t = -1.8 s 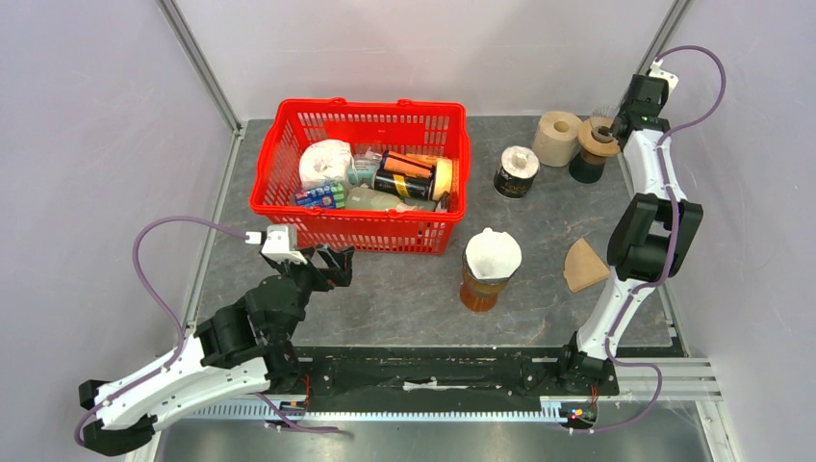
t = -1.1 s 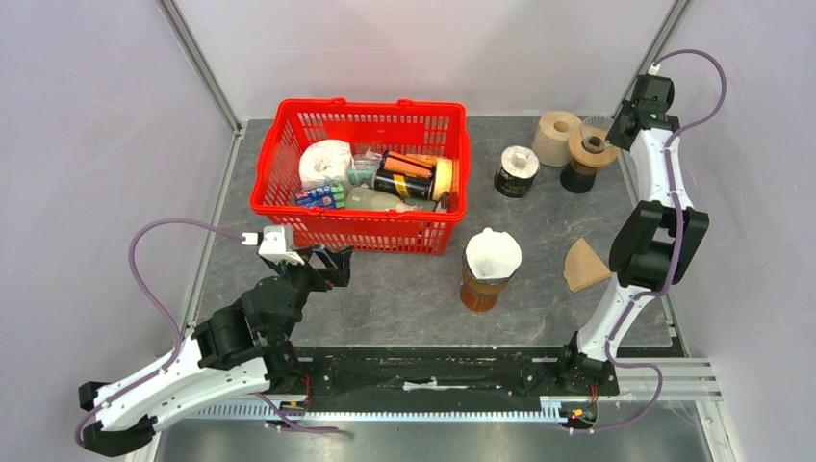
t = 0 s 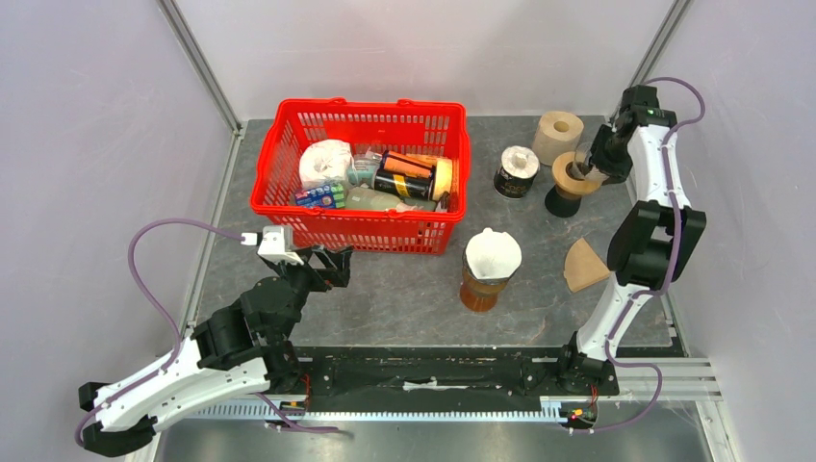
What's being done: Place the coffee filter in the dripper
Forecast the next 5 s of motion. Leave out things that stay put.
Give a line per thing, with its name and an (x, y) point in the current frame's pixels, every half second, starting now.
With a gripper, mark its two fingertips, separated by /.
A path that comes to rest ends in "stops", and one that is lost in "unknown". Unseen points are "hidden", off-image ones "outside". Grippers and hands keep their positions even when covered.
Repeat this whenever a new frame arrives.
glass dripper with wooden collar: (573, 180) (573, 184) (572, 184) (560, 191) (543, 204) (533, 210) (526, 213) (521, 213) stops
robot's left gripper: (314, 247)/(349, 246) (332, 239)/(369, 242) (377, 213)/(416, 221) (412, 196)/(451, 206) (486, 184)/(520, 198) (505, 190)/(531, 196) (506, 185)/(523, 189) (514, 190)/(515, 190) stops
robot's right gripper: (587, 175)/(605, 183) (588, 181)/(605, 188) (595, 176)/(602, 180) (587, 175)/(587, 175) (559, 197)/(559, 197) (550, 200)/(550, 200) (545, 202)/(545, 202) (541, 205)/(541, 205) stops

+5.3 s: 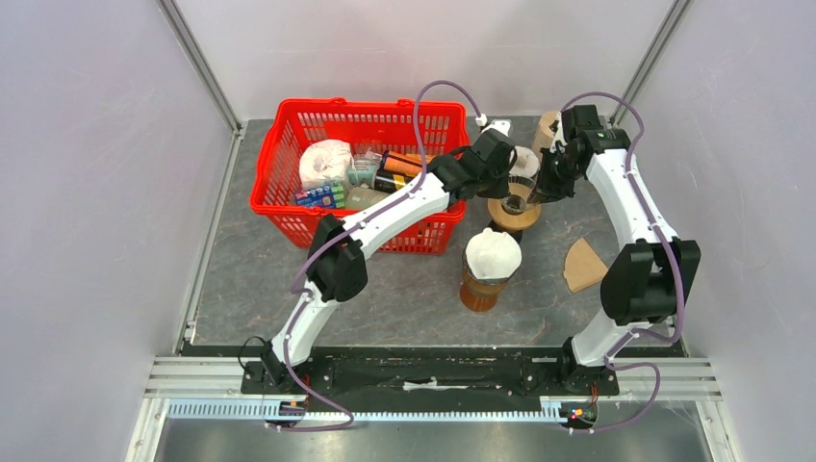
brown paper coffee filter: (585, 267) (585, 267) (585, 267) (585, 267) (585, 267) (585, 267) (585, 267) (584, 267) (579, 268) (574, 264) (568, 228)
robot's left gripper: (504, 191)/(506, 191) (498, 193)/(507, 194) (492, 190)/(513, 194) (494, 175)/(526, 181) (503, 165)/(535, 173) (484, 174)/(515, 186) (358, 229)/(388, 238) (334, 242)/(365, 245) (324, 245)/(355, 247) (319, 246)/(350, 247) (325, 247)/(357, 249)
robot's right gripper: (534, 202)/(534, 202) (528, 195)/(536, 198) (524, 177)/(543, 185) (546, 150)/(583, 165) (596, 161)/(630, 185) (601, 231)/(630, 259) (588, 254)/(615, 280) (577, 255)/(602, 280) (572, 260)/(596, 280) (575, 260)/(584, 267) (572, 240)/(578, 246)

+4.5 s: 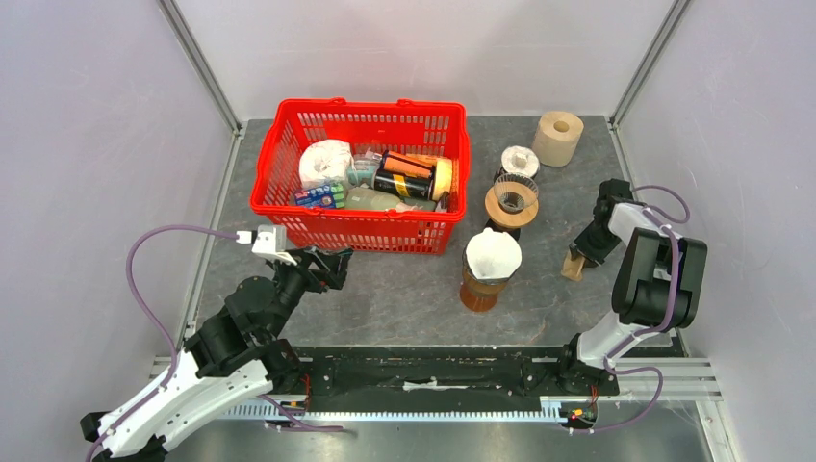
brown paper coffee filter: (574, 264) (568, 225) (541, 199) (490, 212) (460, 228) (451, 233) (433, 210) (422, 198) stops
robot's left gripper: (319, 246)/(350, 247) (326, 247)/(357, 250) (363, 245)/(390, 255) (428, 228)/(445, 240) (441, 215)/(456, 225) (449, 216)/(449, 216) (414, 186)/(414, 186) stops
robot's right gripper: (575, 260)/(584, 266) (572, 238)/(578, 243) (531, 189)/(536, 193) (475, 213)/(479, 212) (452, 234)/(455, 231) (447, 235)/(453, 229) (448, 226)/(472, 206) (420, 235)/(444, 206) (426, 225)/(454, 196) (429, 222)/(457, 193) (430, 229)/(456, 197)

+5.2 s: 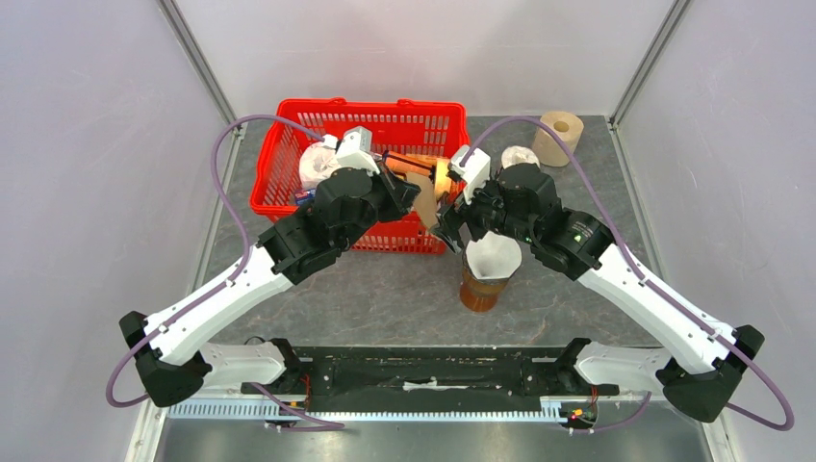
robot's left gripper: (417, 188)/(417, 188) (418, 188)/(418, 188) (419, 188)/(419, 188) (419, 188)/(419, 188) (417, 190)/(417, 190) (411, 192)/(411, 192) (409, 193)/(409, 193) (411, 194)/(411, 194) (413, 195)/(413, 195) (414, 194)/(414, 193) (395, 202)/(422, 197)
robot's right gripper: (432, 228)/(458, 196) (431, 232)/(456, 199) (428, 227)/(453, 195) (425, 222)/(452, 192) (427, 216)/(456, 189) (419, 228)/(446, 198) (419, 229)/(448, 201) (426, 219)/(451, 197) (426, 216)/(436, 206) (430, 212)/(430, 212) (439, 213)/(439, 213)

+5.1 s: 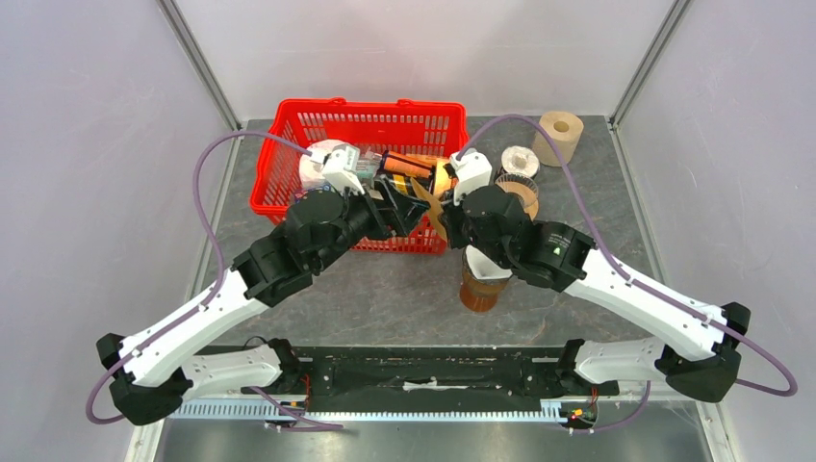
brown paper coffee filter: (431, 209) (432, 214) (431, 217) (432, 215) (438, 214) (460, 200) (496, 180) (519, 170) (517, 176) (516, 184) (517, 185)
robot's left gripper: (399, 205)/(428, 203) (412, 213)/(431, 212) (413, 211)/(426, 210) (417, 215)/(417, 215) (419, 215)/(419, 215) (422, 225)/(453, 229) (382, 226)/(412, 230) (379, 244)/(411, 248) stops
robot's right gripper: (441, 215)/(441, 215) (440, 220)/(440, 220) (439, 221)/(439, 221) (455, 208)/(455, 208) (467, 200)/(467, 200) (480, 191)/(480, 191) (536, 163)/(536, 163) (542, 172)/(542, 172) (541, 181)/(541, 181) (541, 189)/(541, 189) (537, 187)/(551, 193)

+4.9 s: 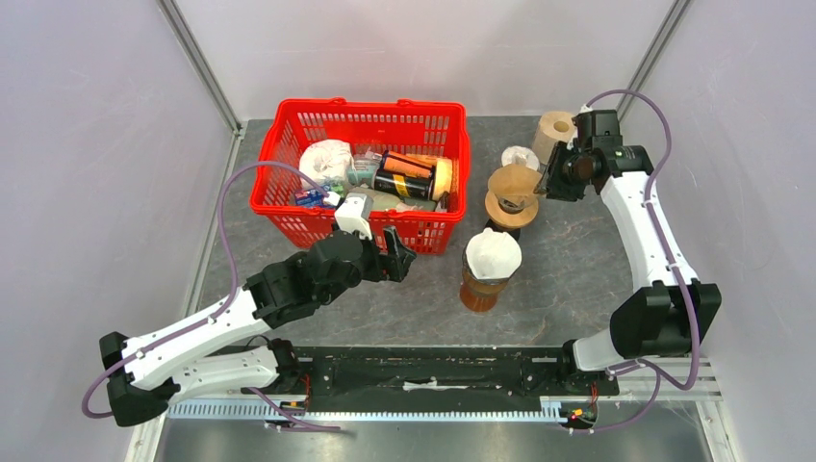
robot's left gripper: (380, 248)/(413, 252) (379, 249)/(412, 253) (379, 248)/(412, 252) (379, 248)/(414, 253) (374, 246)/(410, 250) (374, 246)/(411, 249) (372, 246)/(408, 249) (367, 249)/(404, 252) (369, 251)/(406, 254) (368, 249)/(405, 252) (363, 251)/(399, 254)
robot's right gripper: (537, 190)/(548, 195) (544, 162)/(557, 165) (516, 174)/(530, 175) (540, 166)/(563, 170) (523, 183)/(544, 186) (530, 179)/(553, 182) (521, 163)/(535, 163) (519, 191)/(533, 190) (518, 193)/(535, 189) (512, 189)/(525, 186) (510, 192)/(519, 190)

